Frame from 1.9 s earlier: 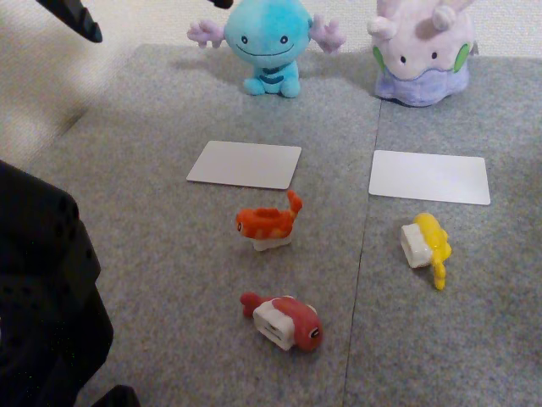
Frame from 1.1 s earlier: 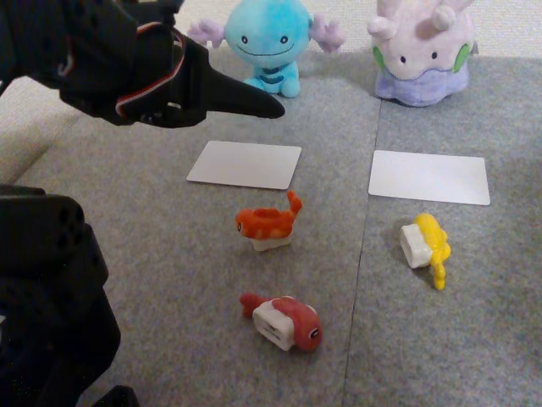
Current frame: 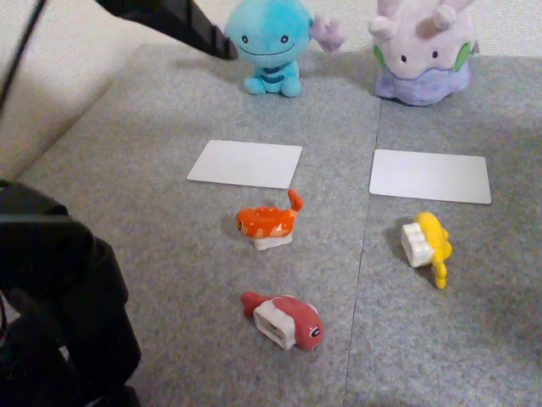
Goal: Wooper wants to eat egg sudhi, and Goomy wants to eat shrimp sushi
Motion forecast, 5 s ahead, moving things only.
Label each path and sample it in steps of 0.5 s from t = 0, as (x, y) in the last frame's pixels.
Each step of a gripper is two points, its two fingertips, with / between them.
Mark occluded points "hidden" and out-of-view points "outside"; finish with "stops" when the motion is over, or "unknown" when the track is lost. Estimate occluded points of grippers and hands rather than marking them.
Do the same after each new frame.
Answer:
yellow egg sushi toy: (427, 246) (427, 246) (427, 246) (427, 246) (427, 246) (406, 243) (371, 177) (291, 108) (244, 100) (238, 134) (238, 153)
gripper: (236, 58)/(346, 18) (310, 170)/(424, 142) (361, 212)/(463, 212) (364, 248)/(457, 256) (378, 253)/(433, 258) (382, 254)/(396, 256) (358, 232)/(370, 234) (281, 100)/(293, 100) (198, 83)/(208, 83) (228, 147)/(237, 148) (235, 161)/(244, 162)

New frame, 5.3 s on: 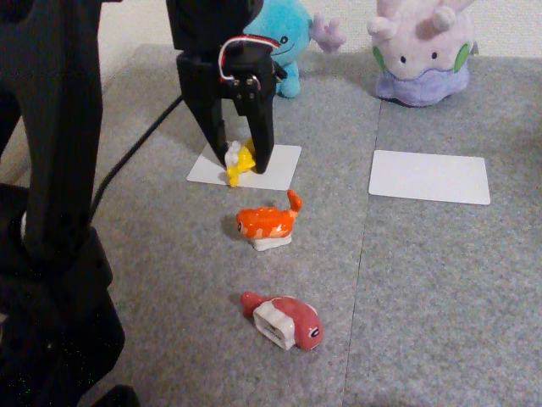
orange shrimp sushi toy: (269, 224) (269, 224) (269, 224) (269, 224) (269, 224) (269, 224) (268, 223) (265, 223) (262, 222) (257, 219) (250, 175)
gripper: (235, 175)/(250, 177) (227, 124)/(300, 126) outside outside (124, 52)/(233, 40) (216, 151)/(305, 164) (245, 217)/(319, 244) (246, 239)/(297, 262) (248, 239)/(259, 244) (250, 237)/(251, 237) (245, 191)/(247, 192)

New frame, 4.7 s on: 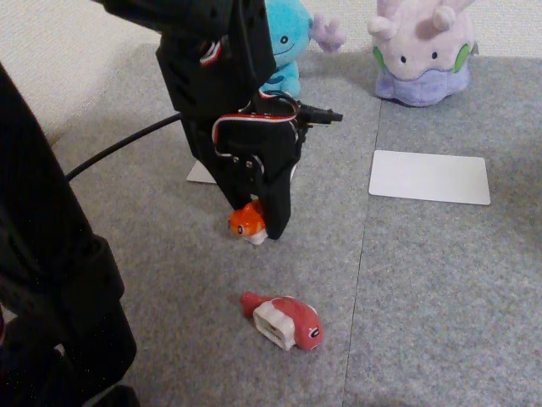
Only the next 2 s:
orange shrimp sushi toy: (255, 218) (247, 147) (286, 108) (354, 133) (399, 129)
gripper: (247, 236)/(249, 236) (249, 156)/(251, 156) (284, 123)/(286, 123) (357, 143)/(358, 144) (392, 140)/(394, 140)

